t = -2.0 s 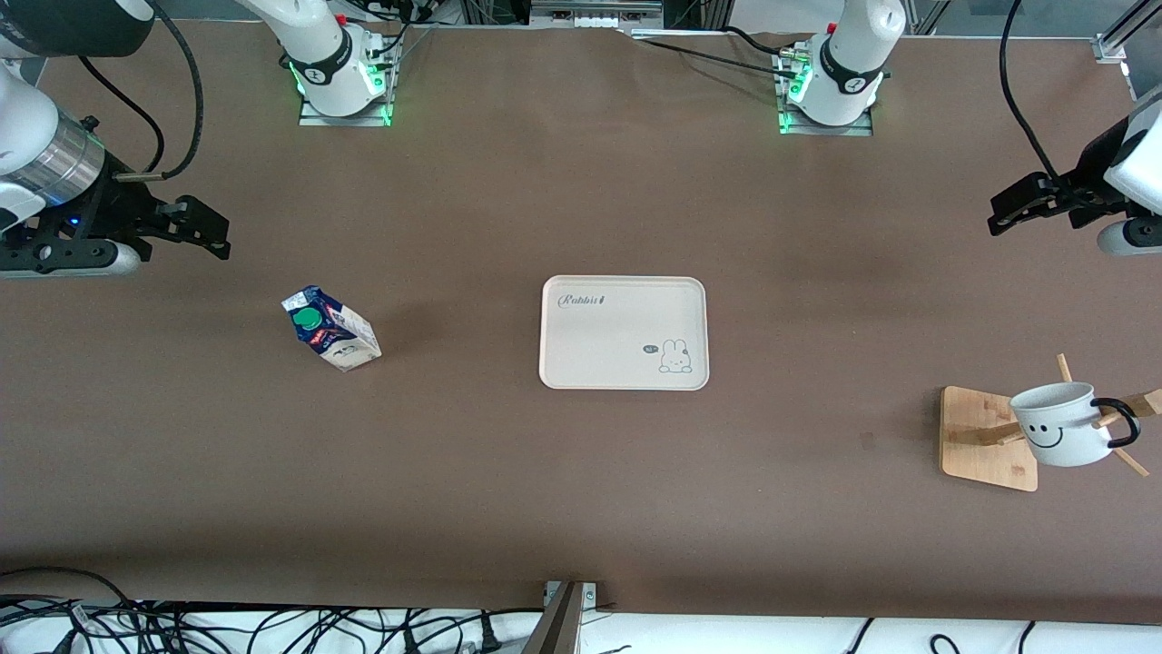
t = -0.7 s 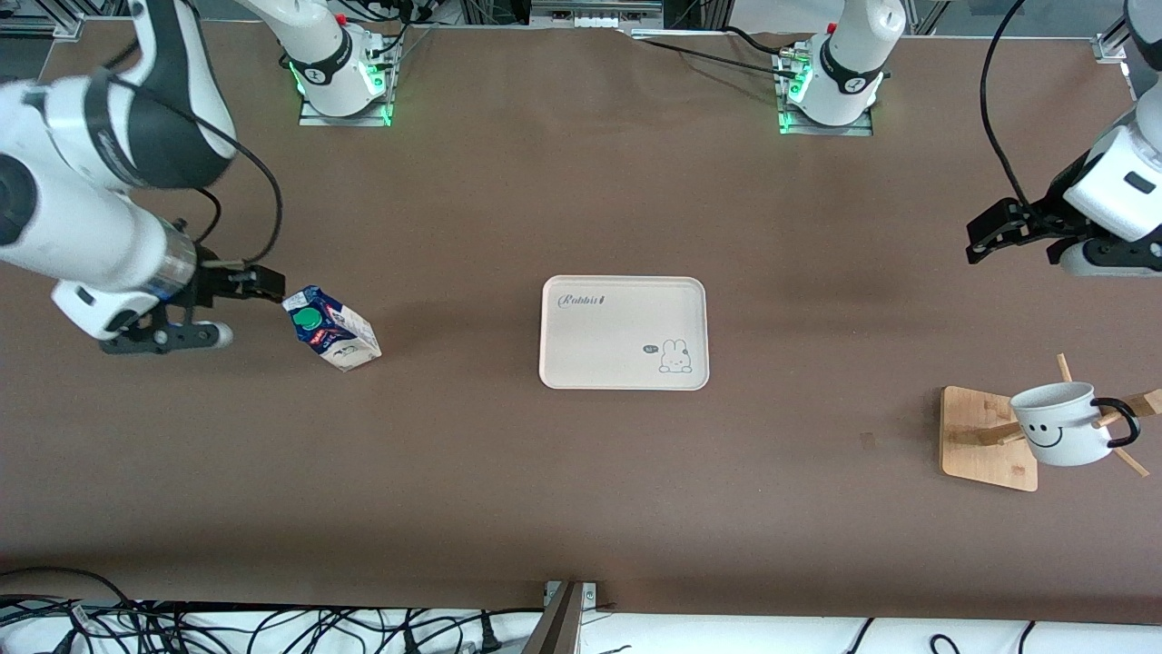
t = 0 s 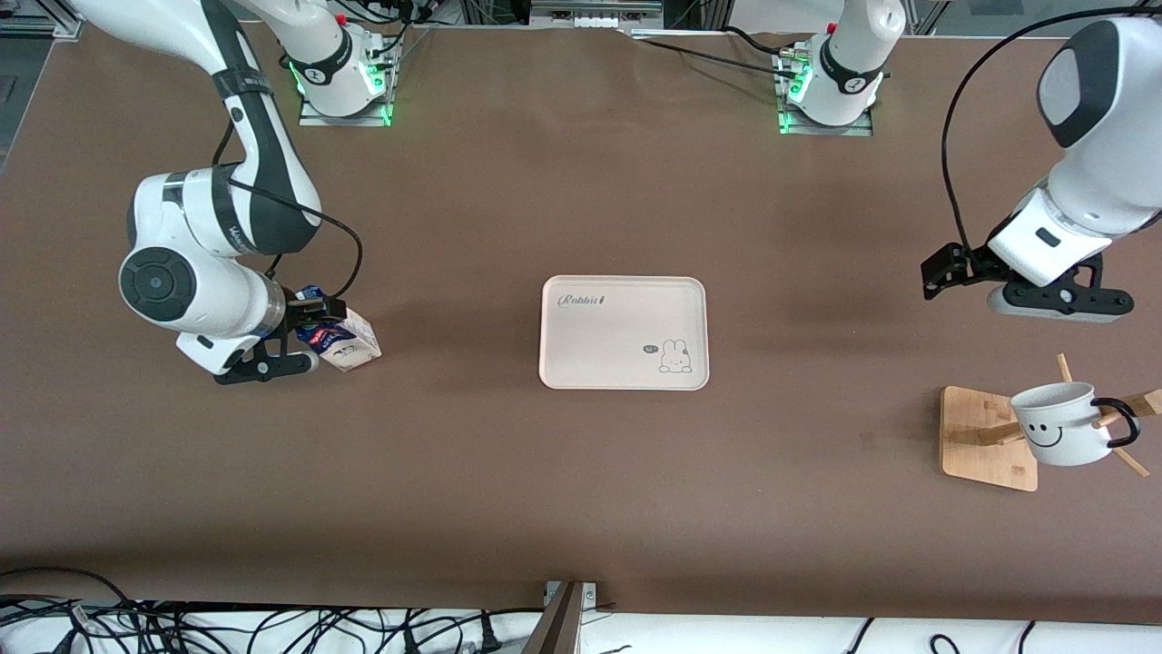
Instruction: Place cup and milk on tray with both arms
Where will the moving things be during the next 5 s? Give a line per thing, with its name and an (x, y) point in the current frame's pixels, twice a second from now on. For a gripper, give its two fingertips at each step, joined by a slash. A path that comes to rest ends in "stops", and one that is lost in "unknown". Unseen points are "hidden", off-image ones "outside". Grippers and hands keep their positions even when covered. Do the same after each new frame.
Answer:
blue and white milk carton: (332, 329) (338, 332) (368, 329) (464, 321) (562, 312) (579, 311) stops
white smiley mug: (1066, 423) (1066, 423) (1066, 423) (1066, 423) (1066, 423) (1066, 423) (1066, 424) (1067, 424) (1068, 426) (1079, 433) (1089, 440)
robot's left gripper: (928, 294)/(995, 299) (937, 330)/(1005, 334) (1004, 372)/(1074, 370) (1021, 385)/(1084, 378) (1006, 389)/(1067, 381) (996, 401)/(1049, 389) (993, 409)/(1041, 395) (996, 417)/(1042, 402) (1024, 441)/(1066, 423) (1034, 446)/(1076, 427) (1043, 447)/(1081, 427)
robot's right gripper: (279, 323)/(334, 316) (297, 318)/(334, 312) (343, 310)/(365, 307) (512, 290)/(535, 288) (567, 294)/(589, 292) (562, 299)/(584, 297) (557, 299)/(587, 298) (552, 300)/(606, 300) (451, 314)/(512, 319) (223, 266)/(289, 265) (155, 224)/(225, 221)

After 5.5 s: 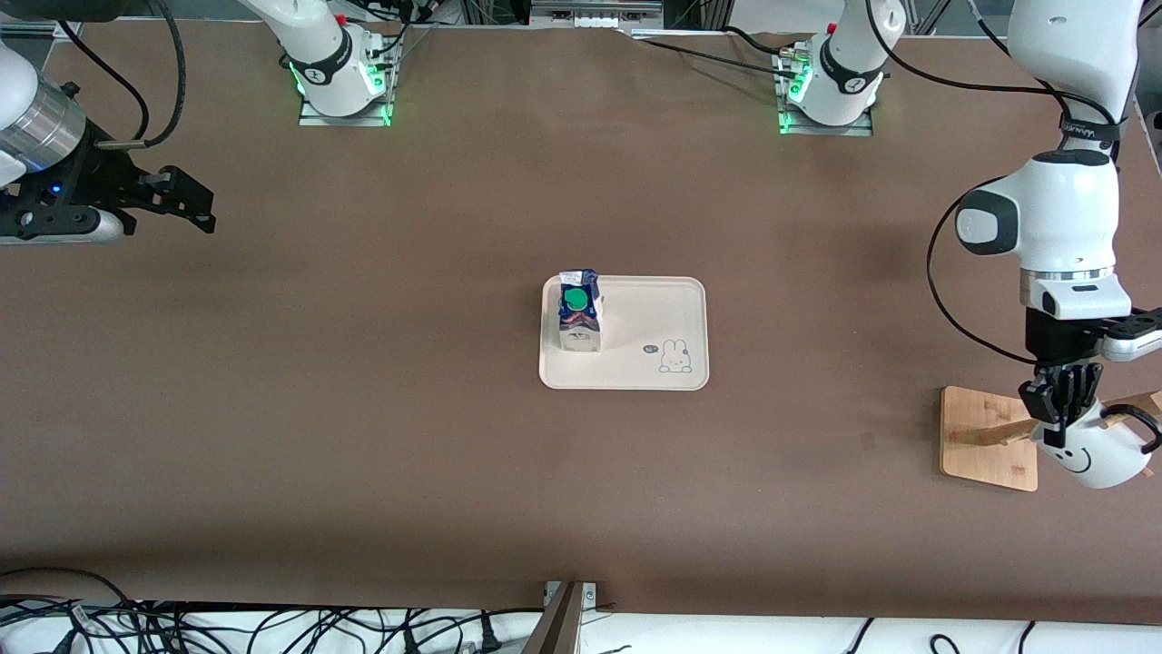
white smiley mug: (1098, 447) (1066, 454) (1033, 460) (958, 440) (874, 415) (805, 392) (779, 374) (753, 357) (728, 338) hidden hidden
robot's left gripper: (1055, 448)/(1064, 443) (1044, 448)/(1048, 446) (993, 452)/(997, 450) (923, 440)/(927, 439) (829, 399)/(833, 398) (779, 360)/(783, 360) (761, 336)/(766, 337) (745, 319)/(750, 320) (712, 300)/(716, 301) (681, 287)/(686, 287) (657, 284)/(661, 285)

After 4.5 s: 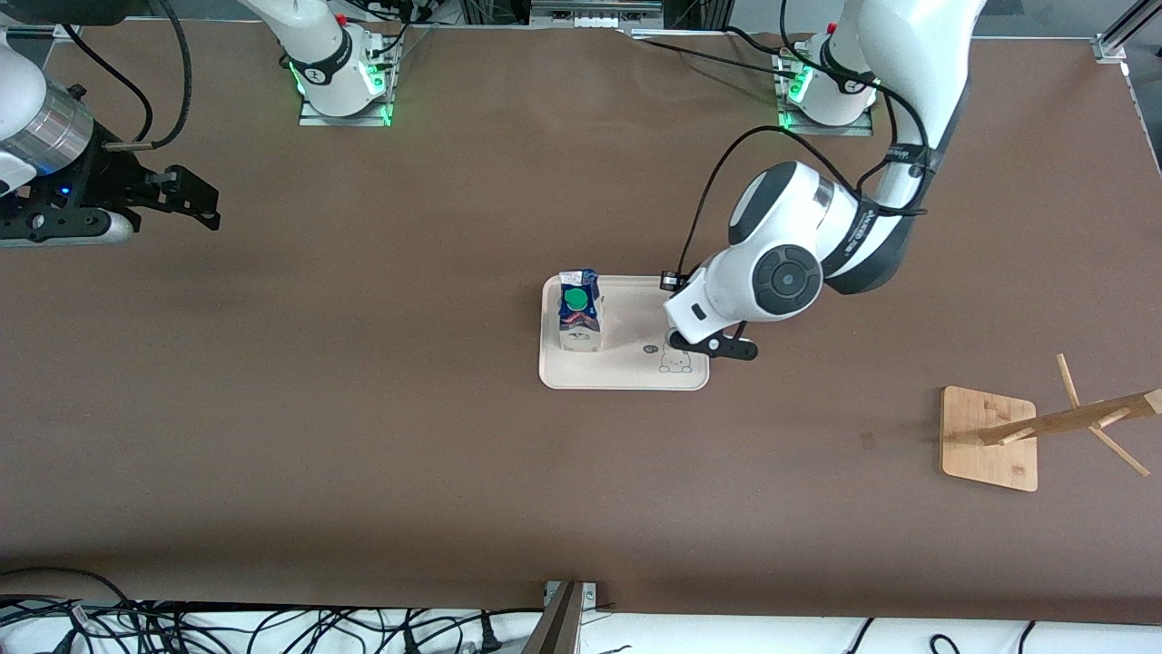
robot's left gripper: (684, 288)/(688, 288) (657, 284)/(662, 285) (656, 291)/(660, 292) (653, 299)/(657, 300) (638, 309)/(666, 313) (650, 324)/(700, 329) (770, 297)/(831, 299) (948, 300)/(1009, 293) (1018, 291)/(1078, 281) (1006, 275)/(1083, 268) (1020, 259)/(1099, 254)

